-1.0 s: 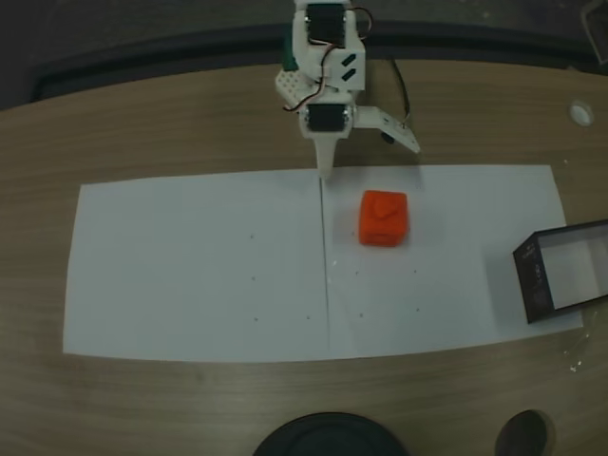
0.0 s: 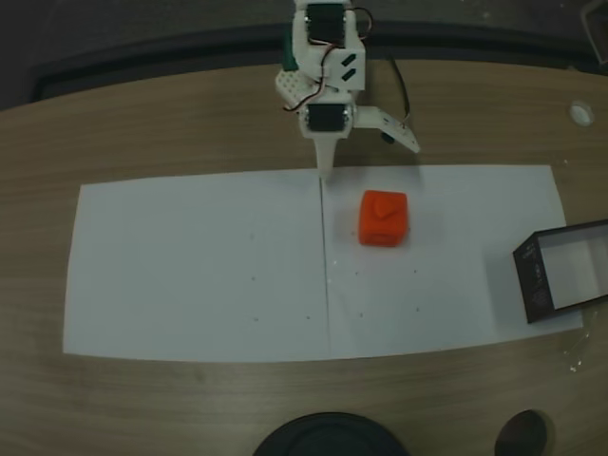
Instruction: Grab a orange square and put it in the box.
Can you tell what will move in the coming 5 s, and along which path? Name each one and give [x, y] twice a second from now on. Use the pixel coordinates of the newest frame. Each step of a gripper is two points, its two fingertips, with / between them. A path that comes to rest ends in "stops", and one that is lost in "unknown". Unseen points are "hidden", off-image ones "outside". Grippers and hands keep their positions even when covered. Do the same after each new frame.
orange cube: [383, 219] [383, 219] [383, 219] [383, 219] [383, 219] [383, 219] [400, 220] [485, 227] [582, 210] [606, 227] [599, 234]
gripper: [325, 196]/[325, 196] [327, 198]/[327, 198] [324, 152]/[327, 165] [389, 177]/[377, 163] [389, 206]/[375, 176] [388, 227]/[375, 196] [390, 241]/[382, 221] [477, 260]/[461, 248] outside/[600, 209] outside outside

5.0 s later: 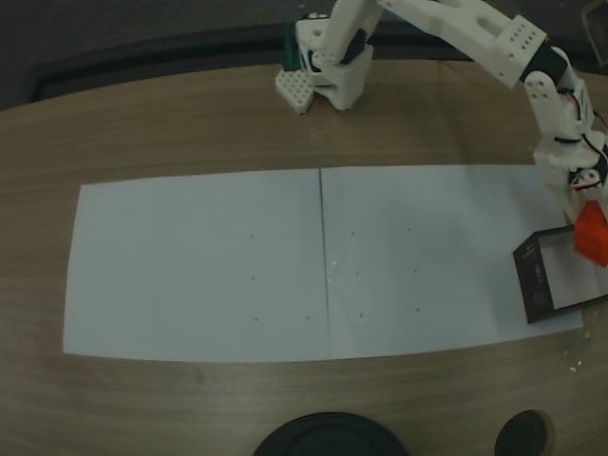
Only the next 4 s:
orange cube: [599, 234] [565, 263] [569, 278] stops
gripper: outside outside/[601, 231] [576, 282]/[575, 282] [426, 35]/[426, 35] outside outside [306, 85]/[306, 86] [329, 202]/[329, 202] [330, 196]/[330, 196]

